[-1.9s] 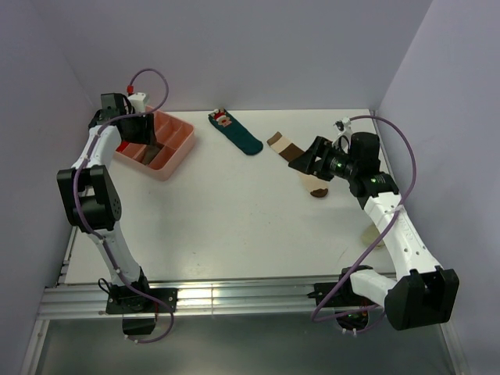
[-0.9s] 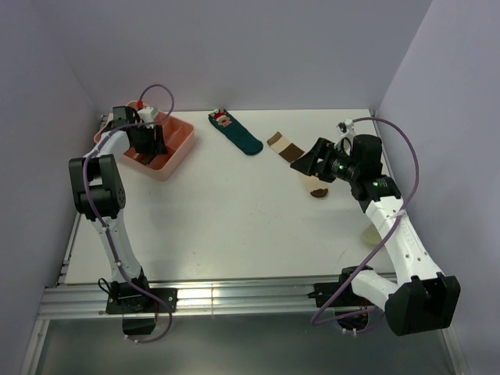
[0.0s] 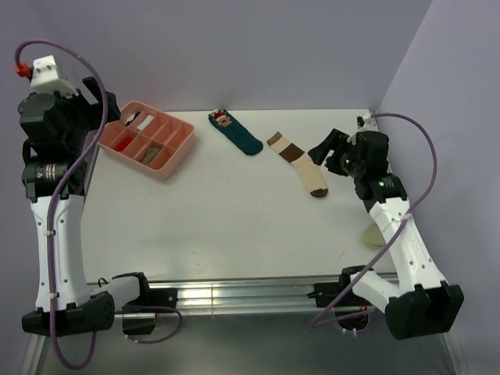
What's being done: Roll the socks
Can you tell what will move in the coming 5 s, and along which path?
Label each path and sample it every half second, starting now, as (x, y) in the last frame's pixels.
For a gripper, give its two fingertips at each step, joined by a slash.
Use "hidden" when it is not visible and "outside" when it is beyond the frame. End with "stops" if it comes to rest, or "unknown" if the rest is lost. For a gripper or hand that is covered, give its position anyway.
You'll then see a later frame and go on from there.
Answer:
pale yellow sock: (380, 233) (380, 233) (380, 233) (365, 228) (333, 224) (271, 220) (241, 213) (239, 208) stops
robot's left gripper: (81, 103)/(113, 94) (102, 138)/(135, 132) (119, 143)/(150, 139) (117, 144)/(148, 140) (116, 143)/(148, 140) (119, 148)/(152, 144) (138, 163)/(167, 160) (198, 179)/(222, 190) (238, 213)/(252, 227) (240, 215)/(250, 227) (246, 219)/(247, 220)
robot's right gripper: (310, 152)/(327, 158) (357, 196)/(371, 212) (377, 214)/(386, 230) (368, 227)/(372, 233) (331, 219)/(336, 223) (248, 222)/(254, 222) (231, 211)/(243, 205) (285, 192)/(304, 195) (306, 193)/(322, 202) (304, 194)/(317, 204) (301, 195)/(313, 205)

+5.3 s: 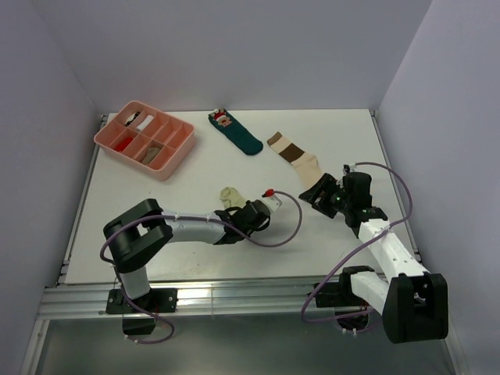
robot's left gripper: (248, 219)/(248, 219) (250, 214)/(250, 214) (252, 211)/(252, 211) (250, 211)/(250, 211) (249, 212)/(249, 212) (249, 213)/(249, 213) (248, 212)/(253, 210) (248, 213)/(253, 211) (245, 212)/(255, 209) (239, 206)/(249, 208) (245, 214)/(254, 222)
robot's right gripper: (300, 196)/(312, 204) (290, 197)/(302, 203) (269, 201)/(279, 207) (260, 211)/(264, 213) (256, 211)/(257, 212) (253, 206)/(254, 207) (251, 206)/(252, 206) stops

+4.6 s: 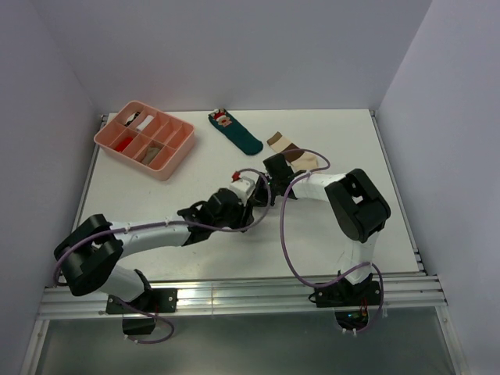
robot's left gripper: (243, 213)/(253, 218) (246, 213)/(255, 221) (244, 209)/(253, 218) (241, 209)/(248, 217) (246, 213)/(246, 213) (249, 212)/(249, 212) (247, 214)/(247, 214) (242, 212)/(242, 212) (241, 214)/(241, 214) (233, 211)/(241, 209) (250, 213)/(262, 219)
robot's right gripper: (248, 204)/(249, 205) (247, 205)/(248, 205) (247, 205)/(248, 205) (247, 205)/(248, 205) (246, 205)/(247, 205) (251, 195)/(255, 198) (260, 199)/(269, 206) (248, 208)/(255, 213) (243, 210)/(244, 211) (247, 207)/(247, 207) (253, 210)/(253, 210)

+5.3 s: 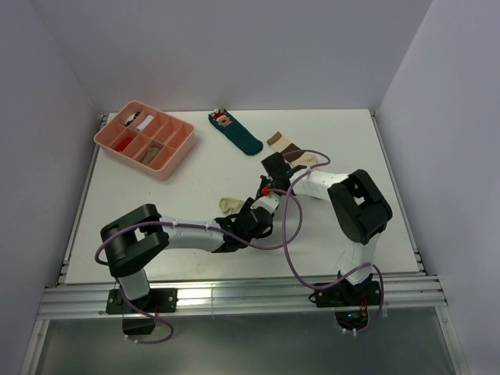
robot's left gripper: (249, 214)/(260, 220) (247, 216)/(252, 219) (245, 219)/(245, 219) (238, 218)/(238, 218) (235, 218)/(235, 218) (236, 218)/(236, 218) (229, 216)/(239, 212) (243, 215)/(255, 218) (245, 215)/(254, 218) (246, 218)/(246, 218) (235, 221)/(235, 221)
robot's right gripper: (252, 211)/(252, 211) (252, 211)/(252, 211) (247, 207)/(251, 210) (247, 188)/(256, 195) (238, 209)/(246, 213) (238, 213)/(238, 213) (243, 209)/(243, 209) (249, 210)/(249, 210) (249, 211)/(249, 211) (247, 211)/(247, 211) (240, 206)/(251, 211)

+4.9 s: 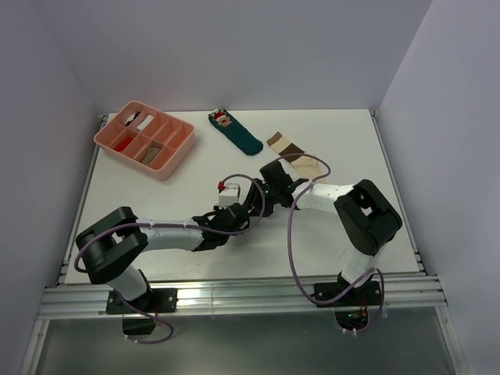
pale yellow sock: hidden (223, 217) (220, 217) (222, 214) (230, 209) (239, 203) hidden (240, 203) hidden (230, 208) (228, 208)
robot's left gripper: (236, 221)/(236, 221) (226, 223)/(226, 223) (224, 223)/(224, 223) (224, 222)/(224, 222) (233, 208)/(240, 206) (233, 209)/(247, 212) (240, 209)/(252, 215) (246, 212)/(249, 214) (243, 212)/(243, 212) (234, 214)/(234, 214) (230, 215)/(230, 215)
robot's right gripper: (241, 209)/(250, 213) (234, 200)/(244, 205) (226, 216)/(234, 218) (226, 217)/(226, 217) (245, 206)/(245, 206) (251, 205)/(251, 205) (252, 206)/(252, 206) (250, 207)/(250, 207) (246, 205)/(252, 208) (240, 190)/(251, 196) (236, 204)/(244, 208)

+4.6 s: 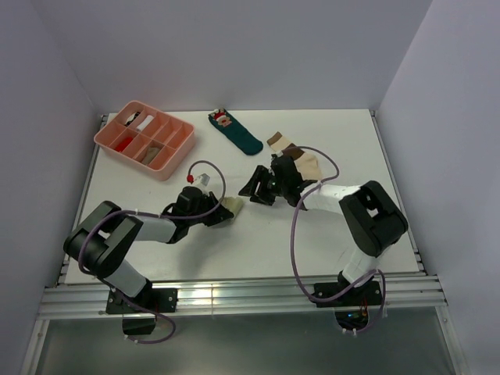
robot's left gripper: (232, 215)/(232, 215) (230, 216)/(230, 216) (229, 217)/(231, 215) (229, 214)/(240, 213) (240, 210)/(251, 214) (237, 213)/(244, 216) (238, 214)/(238, 214) (236, 214)/(236, 214) (231, 213)/(231, 213) stops
robot's right gripper: (239, 193)/(250, 199) (235, 204)/(241, 208) (237, 207)/(237, 207) (241, 207)/(241, 207) (242, 210)/(242, 210) (242, 210)/(242, 210) (239, 208)/(241, 209) (233, 194)/(246, 200) (232, 200)/(244, 206) (229, 207)/(236, 210) (234, 209)/(234, 209)

